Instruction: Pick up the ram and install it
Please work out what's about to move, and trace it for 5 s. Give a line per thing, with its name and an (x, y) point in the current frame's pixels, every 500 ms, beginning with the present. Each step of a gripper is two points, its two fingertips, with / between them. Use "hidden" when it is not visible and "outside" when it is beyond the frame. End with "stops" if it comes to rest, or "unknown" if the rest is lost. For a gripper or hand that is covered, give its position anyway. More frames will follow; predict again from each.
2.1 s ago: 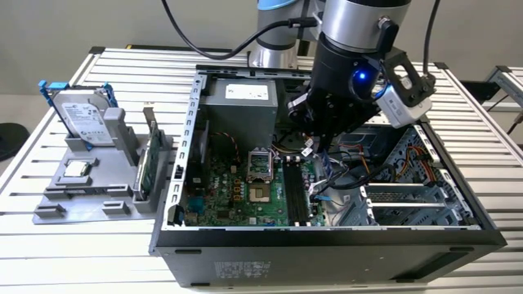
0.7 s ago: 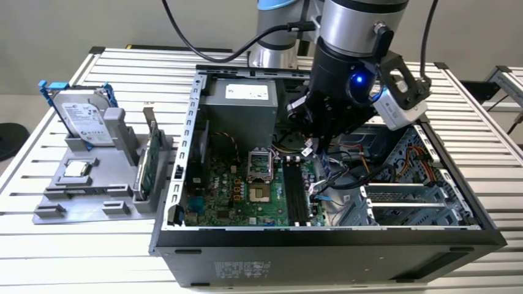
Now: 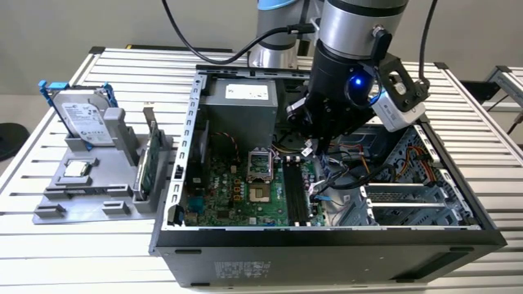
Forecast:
RAM stick: (321, 158) (321, 158) (321, 159) (320, 160) (320, 160) (319, 161) (318, 163) (317, 164) stops
gripper: (320, 151)/(320, 151) (320, 151)/(320, 151) (320, 152)/(320, 152) (319, 153)/(319, 153) (319, 153)/(319, 153) (318, 155)/(318, 155) (317, 158)/(317, 158) (316, 161)/(316, 161) stops

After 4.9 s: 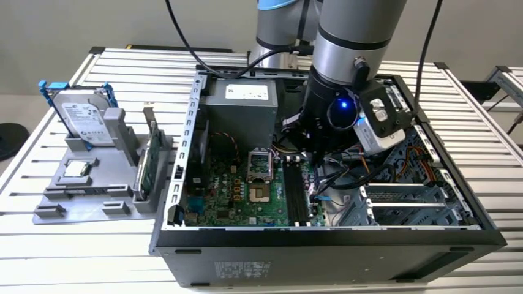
RAM stick: (315, 167) (314, 169) (313, 172) (312, 175) (311, 178) (310, 181) (309, 183) (308, 184) (308, 185) stops
gripper: (315, 163)/(315, 163) (315, 165)/(315, 165) (314, 168)/(314, 168) (313, 171)/(313, 171) (312, 174)/(312, 174) (311, 177)/(311, 177) (310, 180)/(310, 180) (310, 181)/(310, 181) (310, 182)/(310, 182) (309, 184)/(309, 184) (308, 186)/(308, 186)

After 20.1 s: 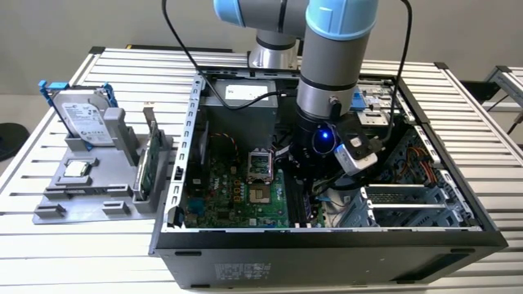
gripper: (307, 192)/(307, 192) (307, 192)/(307, 192) (307, 193)/(307, 193) (307, 193)/(307, 193) (307, 193)/(307, 193) (307, 193)/(307, 193) (307, 193)/(307, 193) (307, 193)/(307, 193) (307, 193)/(307, 193) (307, 193)/(307, 193) (330, 188)/(284, 189)

